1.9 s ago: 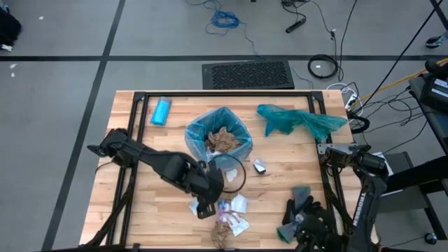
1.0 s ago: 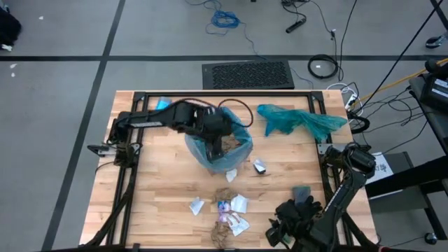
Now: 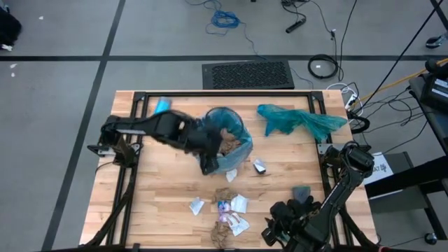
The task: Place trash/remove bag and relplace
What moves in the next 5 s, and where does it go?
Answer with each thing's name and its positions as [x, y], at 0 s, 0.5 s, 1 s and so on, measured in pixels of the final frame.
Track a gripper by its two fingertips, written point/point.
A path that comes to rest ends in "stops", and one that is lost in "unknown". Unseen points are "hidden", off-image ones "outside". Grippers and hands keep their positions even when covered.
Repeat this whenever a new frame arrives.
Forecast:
crumpled brown paper: [221, 235] [221, 235] [221, 235] [221, 235] [221, 235] [221, 235] [221, 235] [219, 236] hidden [223, 148] [224, 137]
robot's left gripper: [212, 145]/[215, 154] [206, 174]/[211, 182] [209, 192]/[214, 200] [215, 200]/[219, 208] [216, 218]/[221, 225] [215, 220]/[221, 227] [214, 221]/[219, 228] [216, 227]/[216, 227] [214, 205]/[214, 205] [217, 154]/[217, 154] [219, 125]/[219, 126]
robot's right gripper: [266, 218]/[270, 214] [270, 212]/[275, 208] [270, 212]/[274, 207] [268, 216]/[272, 211] [268, 217]/[272, 212] [267, 218]/[271, 213] [267, 219]/[271, 213] [267, 219]/[271, 213] [266, 218]/[271, 212] [260, 214]/[264, 209] [254, 207]/[259, 203]

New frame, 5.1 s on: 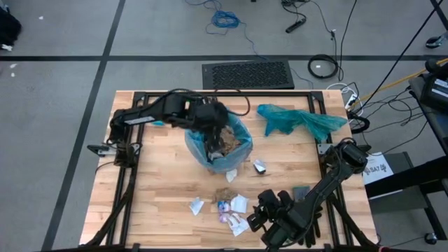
small white paper scrap: [197, 206] [197, 206] hidden hidden hidden [197, 206] hidden hidden hidden [225, 173] hidden
robot's left gripper: [219, 125]/[220, 128] [217, 121]/[219, 128] [207, 141]/[210, 148] [199, 178]/[203, 184] [197, 195]/[202, 200] [193, 200]/[197, 205] [192, 198]/[196, 203] [197, 210]/[197, 210] [212, 195]/[212, 195] [220, 158]/[220, 158] [215, 132]/[216, 136]
robot's right gripper: [254, 206]/[259, 203] [252, 204]/[258, 201] [253, 205]/[258, 201] [253, 205]/[257, 200] [256, 213]/[260, 207] [257, 216]/[261, 211] [256, 214]/[260, 209] [255, 214]/[259, 209] [253, 211]/[257, 206] [253, 209]/[258, 205] [251, 204]/[256, 200]

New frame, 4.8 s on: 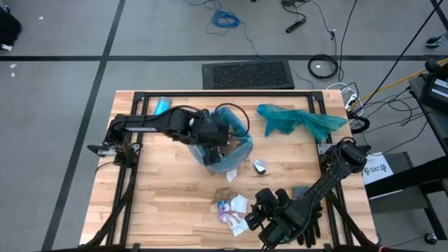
blue and pink egg shell: [224, 206] [224, 206] [224, 206] hidden hidden hidden hidden [245, 213] stops
robot's left gripper: [216, 137]/[216, 139] [215, 132]/[216, 138] [217, 166]/[217, 173] [226, 196]/[226, 202] [229, 206]/[229, 212] [222, 202]/[222, 208] [221, 204]/[221, 204] [233, 185]/[233, 185] [214, 133]/[214, 133] [207, 135]/[208, 137] [208, 135]/[210, 143]
robot's right gripper: [252, 205]/[257, 201] [250, 203]/[256, 200] [253, 207]/[258, 204] [264, 223]/[268, 219] [272, 232]/[276, 228] [274, 235]/[279, 230] [274, 233]/[279, 228] [269, 224]/[273, 220] [263, 218]/[267, 214] [256, 213]/[261, 210] [253, 210]/[258, 207]

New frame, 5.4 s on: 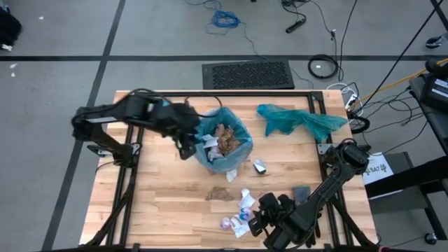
pink plastic egg shell: [225, 223] [225, 223] [225, 223] [225, 223] [225, 223] hidden [213, 211] [214, 211] [214, 212] [216, 212] [216, 197]
robot's left gripper: [198, 134]/[200, 142] [176, 150]/[180, 159] [191, 205]/[189, 213] [186, 208]/[184, 215] [186, 210]/[183, 217] [186, 210]/[183, 217] [186, 210]/[183, 217] [186, 210]/[183, 217] [186, 210]/[183, 217] [186, 210]/[183, 217] [191, 202]/[189, 209]
robot's right gripper: [253, 211]/[258, 207] [250, 212]/[254, 207] [240, 211]/[244, 206] [232, 220]/[233, 213] [228, 229]/[227, 222] [227, 230]/[225, 225] [220, 219]/[220, 218] [214, 213]/[216, 206] [210, 223]/[212, 206] [214, 216]/[214, 212] [216, 202]/[216, 201]

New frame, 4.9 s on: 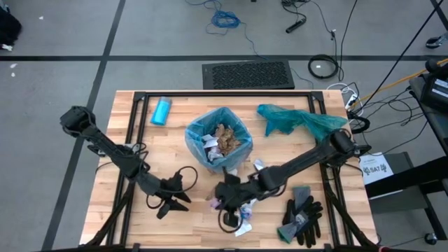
pink plastic egg shell: [216, 203] [215, 159] [220, 136] [222, 141] [223, 142] [223, 142] [223, 142] [223, 142] [223, 142] [223, 142] hidden
blue and pink egg shell: [246, 212] [246, 212] [246, 212] [246, 212] [246, 212] [245, 212] [244, 213] [241, 214] [230, 207] [211, 163] [210, 153]
folded white paper: [246, 200] [246, 200] [246, 200] [246, 200] [246, 200] [246, 199] [244, 199] [241, 199] [234, 200] stops
robot's left gripper: [190, 203]/[188, 211] [195, 196]/[192, 204] [198, 189]/[196, 197] stops
robot's right gripper: [215, 207]/[215, 206] [213, 164]/[214, 163] [219, 141]/[221, 138] [224, 142]/[231, 135] [255, 162]/[260, 155] [256, 211]/[261, 202] [247, 218]/[251, 209] [244, 216]/[244, 215] [234, 210]/[234, 210] [214, 154]/[214, 153] [217, 141]/[223, 136]

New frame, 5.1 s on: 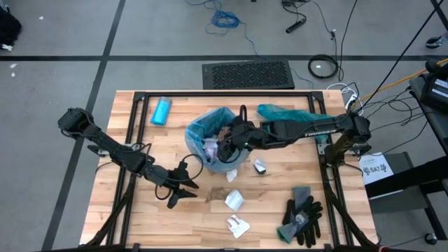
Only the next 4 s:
black and white wrapper: [260, 167] [260, 167] [260, 167] [260, 167] hidden hidden hidden [239, 172] [218, 134]
robot's right gripper: [217, 142]/[224, 137] [245, 152]/[252, 148] [275, 176]/[282, 172] [264, 182]/[269, 176] [258, 173]/[261, 167] [259, 171]/[261, 168] [260, 187]/[260, 187] [238, 179]/[238, 179] [216, 141]/[216, 141]

